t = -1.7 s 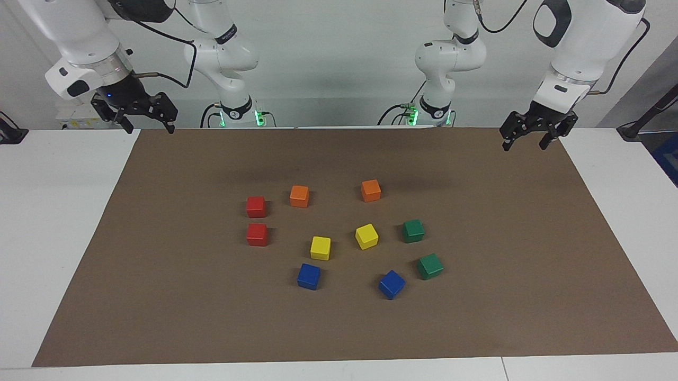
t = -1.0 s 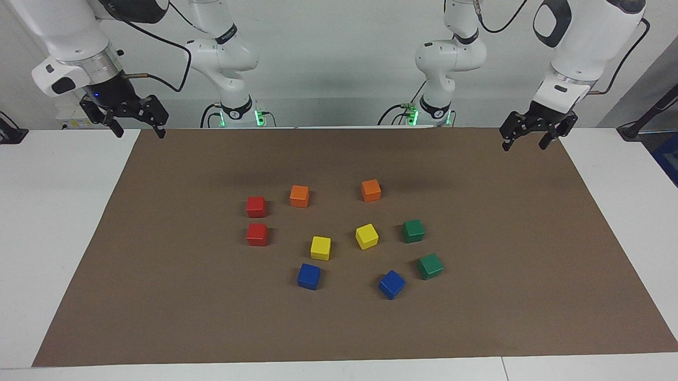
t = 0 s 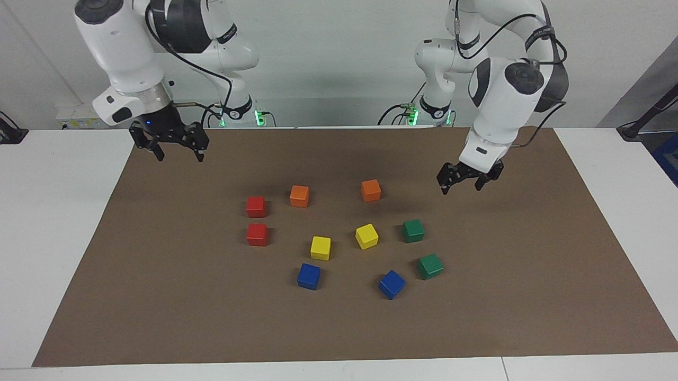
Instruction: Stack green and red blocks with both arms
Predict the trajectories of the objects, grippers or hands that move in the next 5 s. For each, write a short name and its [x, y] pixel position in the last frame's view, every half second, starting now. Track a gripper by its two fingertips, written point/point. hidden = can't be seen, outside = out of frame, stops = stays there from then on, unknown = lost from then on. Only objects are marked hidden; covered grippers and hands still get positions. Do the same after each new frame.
red cube: [255, 206] [255, 206] [255, 206] [255, 206] [255, 206] [243, 208] [195, 213] [186, 223] [185, 230] stops
green cube: [413, 231] [413, 231] [413, 231] [413, 231] [413, 231] [412, 231] [436, 227] [498, 218] [542, 214] [538, 223] [536, 224]
robot's left gripper: [447, 191]/[478, 188] [419, 229]/[447, 223] [407, 243]/[434, 236] [401, 240]/[427, 232] [400, 241]/[425, 233] [405, 240]/[419, 236] [420, 238]/[436, 234] [515, 214]/[532, 213] [532, 219]/[548, 220] [530, 229]/[545, 228] [527, 230]/[546, 229]
robot's right gripper: [162, 158]/[199, 159] [202, 185]/[234, 187] [229, 200]/[259, 202] [238, 204]/[266, 206] [242, 204]/[269, 206] [245, 208]/[261, 209] [182, 213]/[200, 213] [171, 224]/[189, 224] [177, 229]/[194, 229] [177, 229]/[195, 229] [169, 219]/[202, 217]

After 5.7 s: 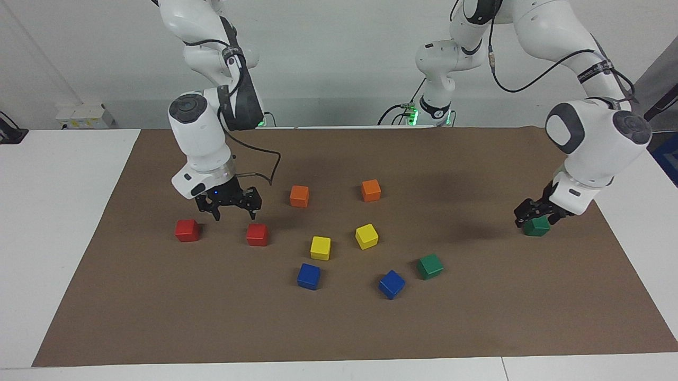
red cube: [256, 235] [256, 235] [256, 235] [255, 235] [244, 230] [196, 218] [177, 216] [174, 218] [174, 220] [178, 221] [180, 221]
green cube: [429, 267] [429, 267] [429, 267] [429, 267] [429, 267] [429, 267] [428, 266] [485, 240] [538, 218] [547, 215] [544, 216]
robot's left gripper: [521, 225]/[551, 222] [435, 252]/[461, 240] [432, 270]/[456, 256] [428, 281]/[451, 265] [425, 284]/[449, 269] [422, 281]/[443, 269] [423, 277]/[438, 270] [467, 259]/[484, 254] [536, 219]/[555, 219] [534, 221]/[553, 223] [532, 221]/[550, 223]
robot's right gripper: [219, 219]/[252, 218] [235, 230]/[266, 230] [237, 230]/[267, 231] [240, 233]/[269, 234] [242, 232]/[259, 233] [181, 213]/[200, 214] [172, 216]/[191, 216] [164, 217]/[182, 217] [169, 219]/[186, 219] stops

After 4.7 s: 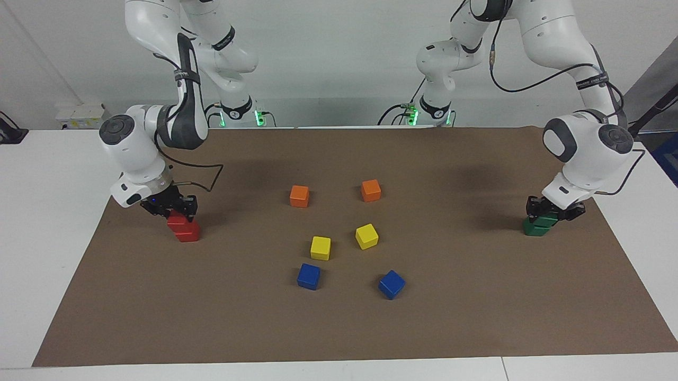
robot's left gripper: [534, 221]/[552, 223] [532, 221]/[550, 224] [533, 222]/[551, 225] [537, 223]/[556, 225] [537, 225]/[555, 227] [529, 221]/[559, 225] [549, 209]/[582, 213] [544, 178]/[577, 175] [534, 151]/[567, 148] [523, 143]/[557, 141] [516, 140]/[549, 138]
robot's right gripper: [172, 220]/[190, 220] [173, 220]/[191, 220] [167, 219]/[195, 219] [159, 218]/[191, 218] [140, 182]/[177, 181] [131, 155]/[169, 155] [131, 156]/[169, 156] [149, 152]/[189, 149] [185, 147]/[223, 140] [155, 147]/[194, 146] [146, 148]/[184, 148]

